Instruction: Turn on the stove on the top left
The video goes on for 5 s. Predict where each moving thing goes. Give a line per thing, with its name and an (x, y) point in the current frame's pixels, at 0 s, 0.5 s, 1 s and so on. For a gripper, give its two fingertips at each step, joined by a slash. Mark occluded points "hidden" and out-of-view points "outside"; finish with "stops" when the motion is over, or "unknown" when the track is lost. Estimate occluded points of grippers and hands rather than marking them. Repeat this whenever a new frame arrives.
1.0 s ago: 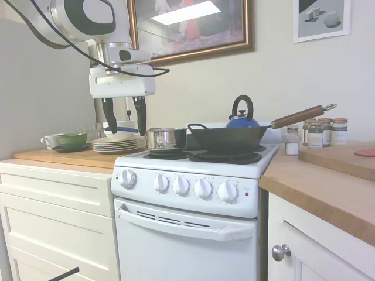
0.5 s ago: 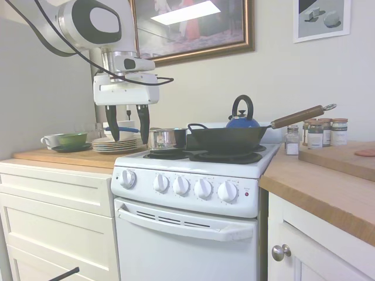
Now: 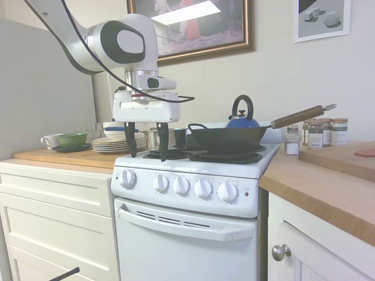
gripper: (161, 157)/(138, 155) (176, 164)/(155, 163) (178, 167)/(165, 167) (178, 173)/(175, 173) (178, 173)/(178, 173) (177, 175)/(177, 175) (181, 175)/(181, 175) (182, 180)/(182, 180) (178, 177)/(178, 177) (176, 178)/(176, 178) (175, 179)/(175, 179)

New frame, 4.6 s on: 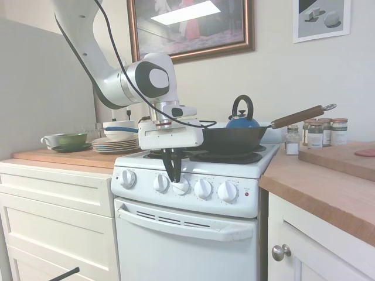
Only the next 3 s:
gripper: (175, 178)/(175, 178) (174, 181)/(174, 181) (174, 190)/(174, 190) (171, 183)/(171, 183) (163, 172)/(163, 172) (155, 170)/(154, 170) (157, 169)/(147, 168)

